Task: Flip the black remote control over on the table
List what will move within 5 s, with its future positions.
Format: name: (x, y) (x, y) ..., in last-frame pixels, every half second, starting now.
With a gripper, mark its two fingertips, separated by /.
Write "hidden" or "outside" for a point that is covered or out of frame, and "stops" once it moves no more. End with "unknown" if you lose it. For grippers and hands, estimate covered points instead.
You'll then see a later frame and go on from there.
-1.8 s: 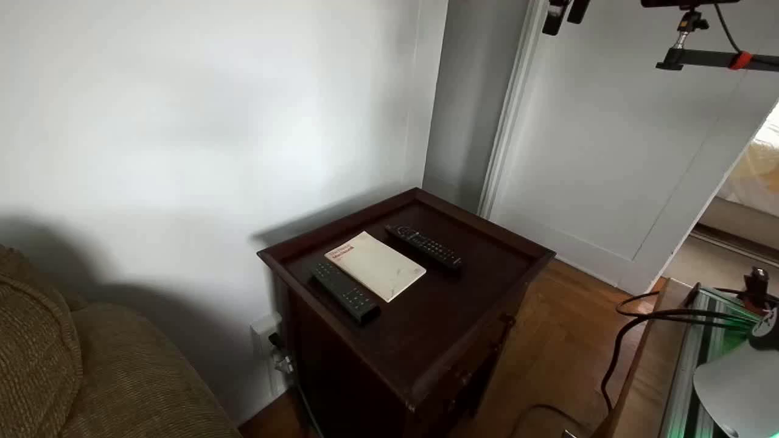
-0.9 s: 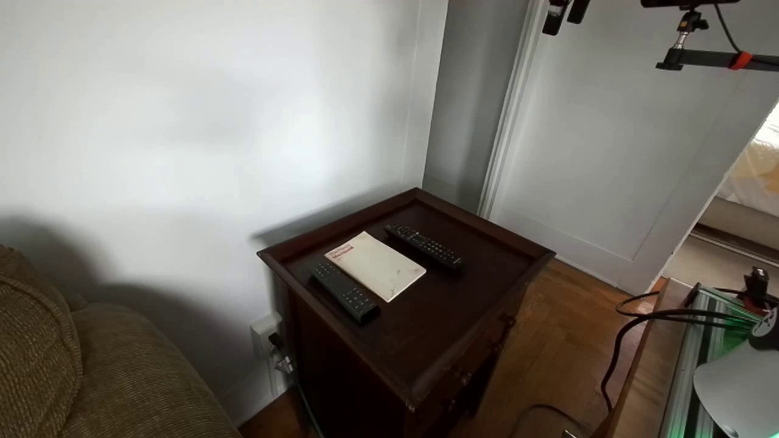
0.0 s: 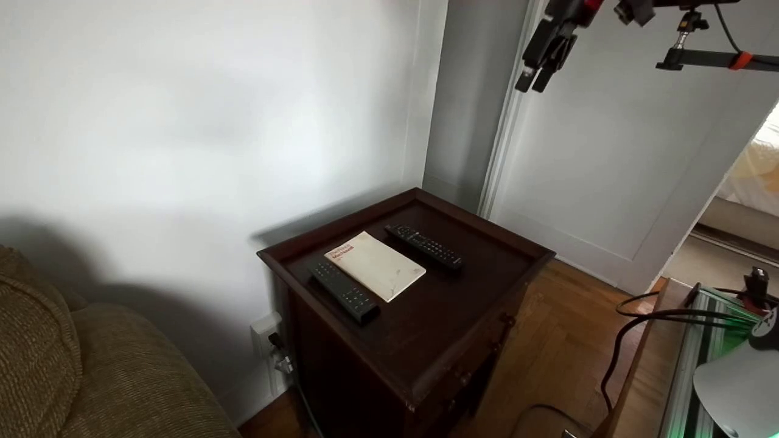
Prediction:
gripper: (536, 92)/(521, 92) (475, 153)/(468, 146) (467, 161)/(461, 154) (456, 173)/(448, 168) (449, 198)/(439, 196) (446, 222)/(434, 220) (436, 235)/(421, 234) (430, 244)/(420, 243) (427, 244)/(415, 242) (421, 245)/(416, 244) (429, 237)/(422, 236)

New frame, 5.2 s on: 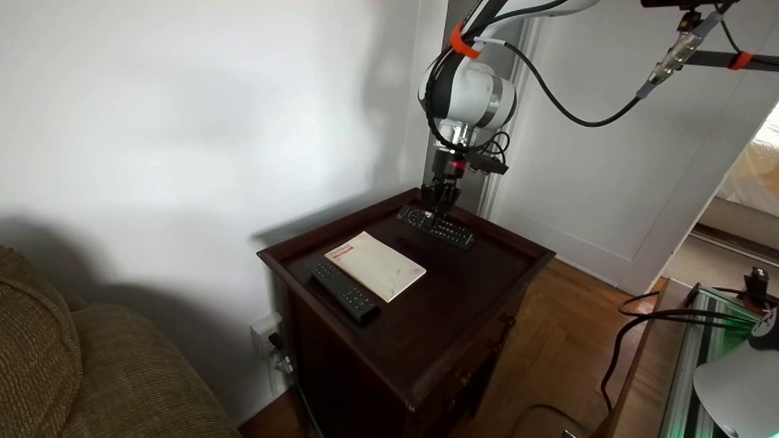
gripper: (436, 227)/(429, 228) (445, 219)/(438, 224) (445, 210)/(438, 218) (443, 217)/(435, 225) (441, 218)/(434, 226) (435, 220)/(428, 229) (431, 218)/(420, 233) (423, 207)/(405, 234) (422, 205)/(403, 233) (420, 196)/(399, 220) (435, 207)/(414, 224)

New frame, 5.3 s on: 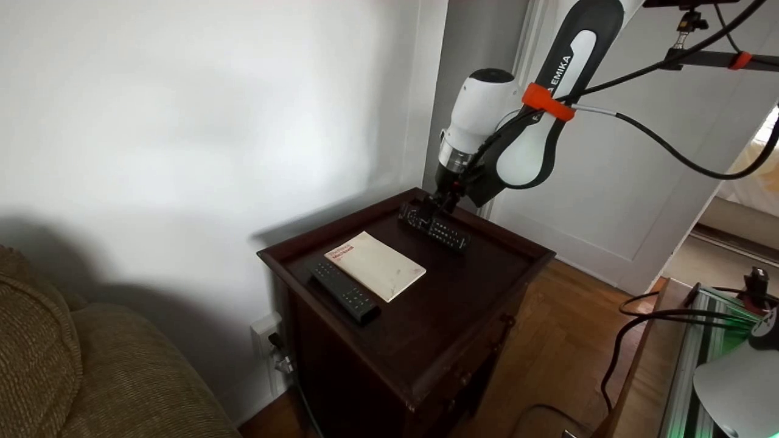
gripper: (446, 212)/(425, 227) (446, 208)/(425, 220) (454, 208)/(435, 218) (450, 214)/(432, 222) (440, 222)/(427, 228) (427, 227)/(422, 230) (430, 222)/(423, 226) (434, 219)/(429, 225) (427, 220)/(417, 231) (426, 215)/(406, 237) (418, 223)/(409, 233)

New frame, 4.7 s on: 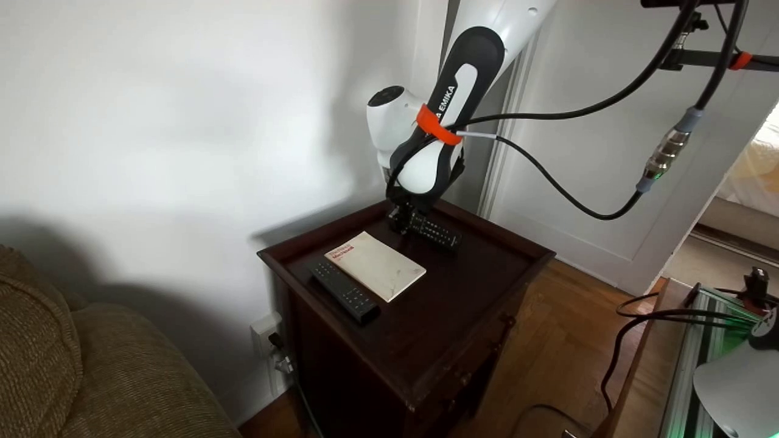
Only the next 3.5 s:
black remote control: (422, 227) (414, 229) (426, 228) (439, 226) (434, 234) stops
gripper: (422, 218)/(406, 236) (413, 220)/(406, 228) (433, 217)/(427, 226) (434, 216)/(428, 226) (432, 206)/(420, 231) (423, 197)/(405, 224) (428, 194)/(404, 214) (447, 193)/(419, 206)

